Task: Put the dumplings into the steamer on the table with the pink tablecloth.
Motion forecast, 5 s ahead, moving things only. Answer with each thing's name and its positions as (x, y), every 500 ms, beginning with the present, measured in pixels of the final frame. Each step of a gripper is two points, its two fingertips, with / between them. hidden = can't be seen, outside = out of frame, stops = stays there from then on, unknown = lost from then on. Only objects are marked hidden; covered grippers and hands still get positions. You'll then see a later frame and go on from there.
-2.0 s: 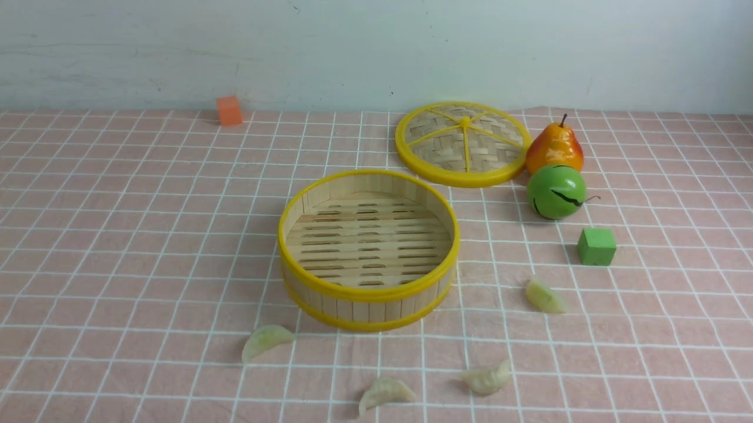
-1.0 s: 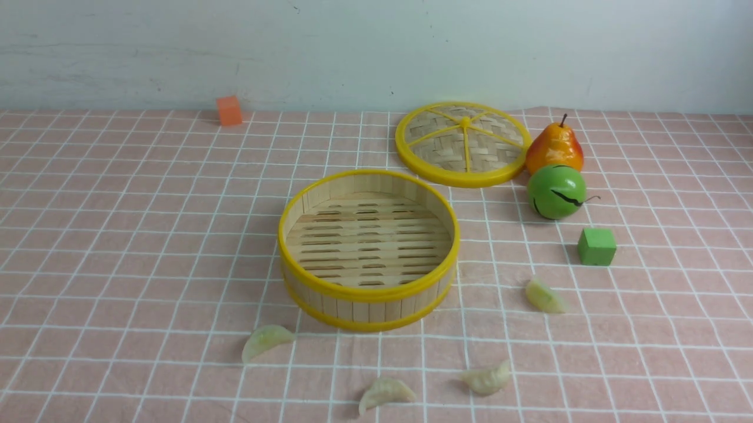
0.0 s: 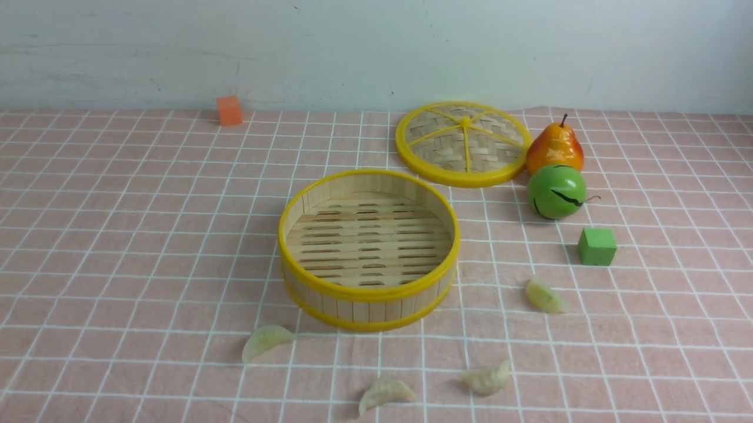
pale green dumpling: (267, 342) (267, 342) (267, 342) (267, 342) (267, 342) hidden (285, 297) (338, 233) (376, 237) (378, 239) hidden
robot's left gripper: outside outside/(7, 405) (21, 419)/(16, 397) (6, 356)/(6, 356) (181, 357)/(206, 366) (233, 324)/(269, 360) (269, 345)/(281, 356) (352, 210)/(370, 215) (372, 239)/(394, 244) (361, 216)/(408, 228) (372, 378)/(408, 421)
robot's right gripper: outside outside outside outside outside outside outside (558, 415)/(561, 409) outside outside outside

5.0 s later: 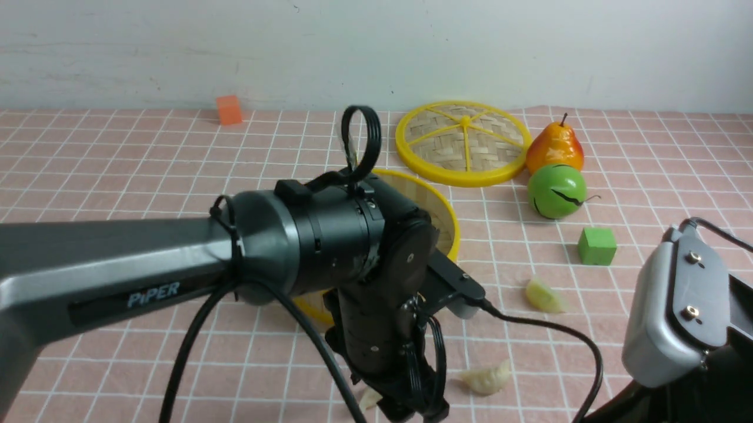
white dumpling: (386, 395) (384, 399) (360, 254) (339, 249) stops
plump white dumpling: (486, 378) (486, 378) (486, 378) (486, 378) (486, 378) (486, 378) (486, 378) (474, 357) (414, 248) hidden hidden
robot's left gripper: (372, 378)/(408, 421) (383, 386)/(406, 416) (360, 241)/(379, 250) (335, 239)/(351, 242) (311, 200)/(346, 208) (182, 136)/(188, 137) (61, 382)/(61, 382) outside (80, 421)/(80, 421) stops
robot's right gripper: outside outside outside outside (614, 363)/(624, 354) (539, 333)/(545, 324) (505, 369)/(506, 328) (497, 412)/(486, 362) (438, 301)/(440, 282) (365, 252)/(377, 241) (373, 280)/(399, 253)

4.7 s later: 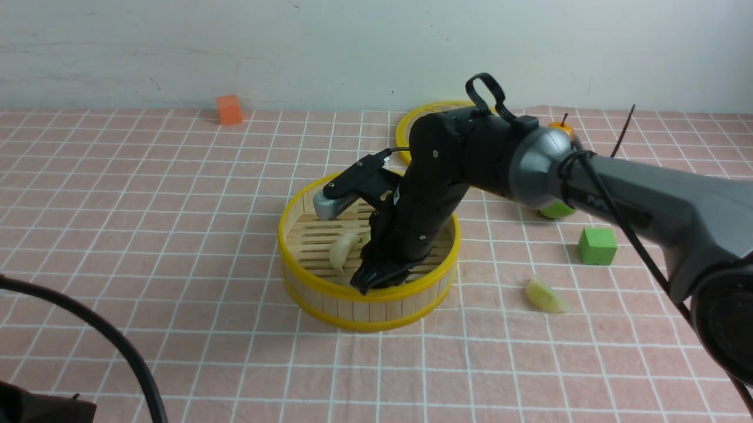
yellow-green dumpling: (544, 296) (544, 296) (544, 296) (527, 275) (470, 218) (445, 231) (421, 245) stops
robot's left gripper: (81, 417)/(81, 417) (81, 417)/(81, 417) (80, 416)/(80, 416) outside (74, 421)/(76, 421) (95, 409)/(99, 410) (76, 414)/(79, 416) stops
robot's right gripper: (373, 288)/(384, 277) (419, 236)/(453, 201) (539, 289)/(571, 268) (534, 305)/(547, 296) (422, 210)/(436, 199) (398, 257)/(426, 238) (441, 161)/(447, 157) (547, 94)/(548, 94) (667, 217)/(669, 216) (695, 289)/(696, 288) outside

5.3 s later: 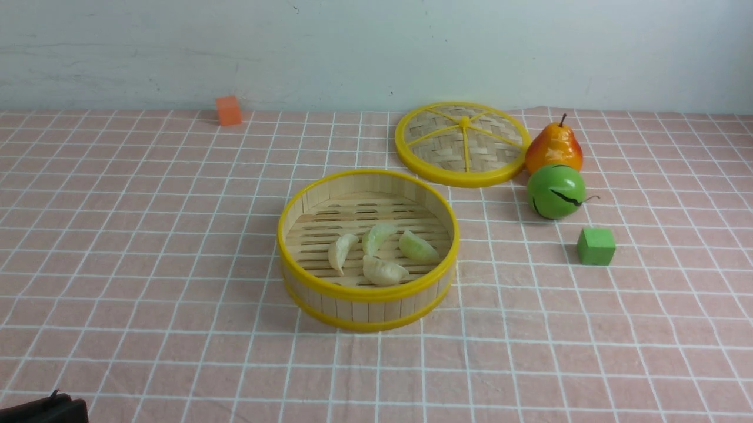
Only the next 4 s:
robot's left gripper: (69, 412)/(80, 417) (68, 412)/(81, 417) (68, 412)/(82, 418) (67, 410)/(83, 416) outside outside outside stops

